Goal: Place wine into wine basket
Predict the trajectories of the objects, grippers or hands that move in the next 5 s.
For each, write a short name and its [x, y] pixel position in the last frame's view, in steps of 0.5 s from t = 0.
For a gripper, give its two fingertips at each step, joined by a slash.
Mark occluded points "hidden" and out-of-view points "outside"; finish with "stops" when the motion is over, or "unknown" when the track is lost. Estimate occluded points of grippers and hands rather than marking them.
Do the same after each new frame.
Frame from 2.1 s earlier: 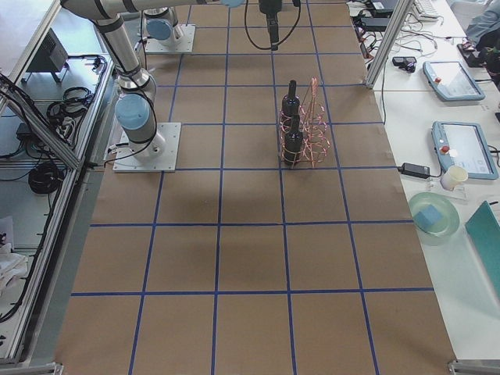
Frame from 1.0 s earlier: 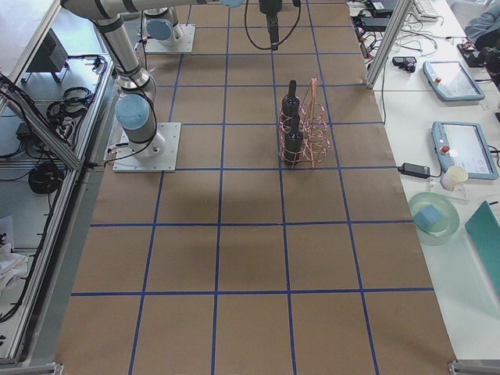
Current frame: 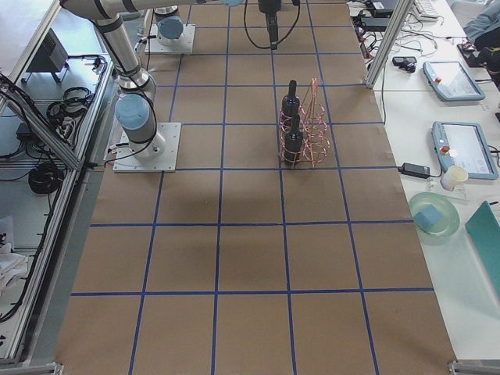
dark wine bottle: hidden hidden hidden hidden hidden hidden hidden hidden hidden [282, 2] [275, 10]

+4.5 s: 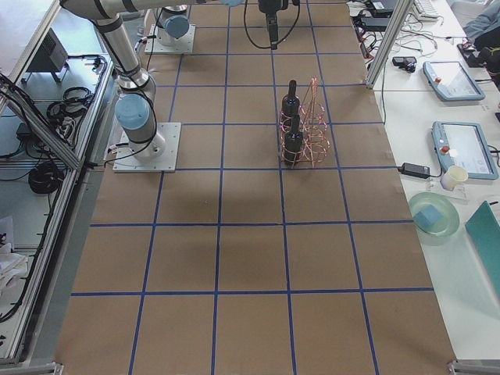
dark wine bottle: [283, 2] [276, 9] [269, 17] [261, 25] [249, 33] [242, 38] [240, 39] stops
robot's left gripper: outside outside outside [253, 6]/[254, 9] [245, 15]/[246, 18] [243, 17]/[243, 21] [242, 18]/[243, 22] [242, 18]/[243, 22] [243, 19]/[244, 23] [243, 19]/[244, 23] [245, 14]/[247, 22]

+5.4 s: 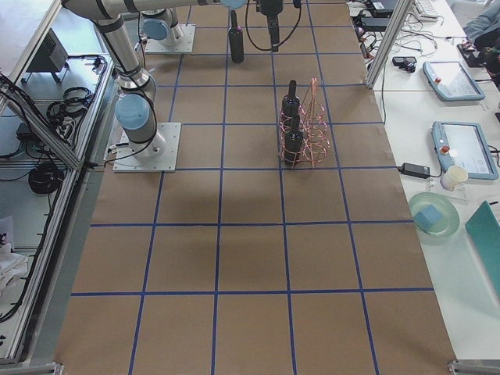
dark wine bottle: [236, 41] [236, 41] [237, 41] [237, 41] [237, 41] [237, 41] [237, 41] [237, 41] [237, 41] [240, 40] [252, 47]
robot's left gripper: outside/[259, 8] outside outside outside outside outside outside outside outside outside outside
robot's right gripper: [273, 37]/[275, 52] [275, 38]/[275, 54] [273, 22]/[269, 38] [262, 1]/[254, 15] outside/[243, 9] [241, 4]/[234, 14] [237, 15]/[231, 24] [237, 17]/[232, 25] [237, 20]/[235, 24] [246, 13]/[244, 17] [254, 24]/[254, 29]

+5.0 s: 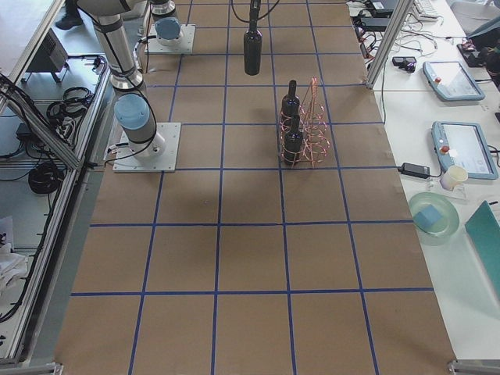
dark wine bottle: [252, 48] [268, 69] [283, 91] [292, 104] [293, 108] [295, 112] [295, 118] [295, 125] stops
robot's right gripper: [255, 26]/[255, 30] [265, 60]/[268, 66] [285, 76]/[288, 82] [295, 81]/[298, 87] [294, 84]/[296, 91] [296, 89]/[299, 95] [299, 97]/[301, 103] [300, 105]/[302, 111] [302, 93]/[308, 107] [282, 61]/[288, 78] [270, 46]/[273, 62]

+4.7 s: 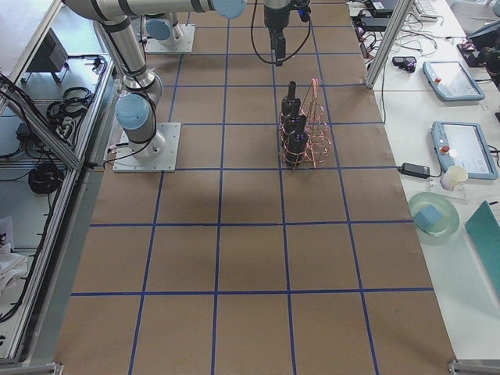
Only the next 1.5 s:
robot's right gripper: [274, 51]/[279, 67] [269, 45]/[270, 61] [269, 42]/[269, 59] [267, 37]/[268, 52]

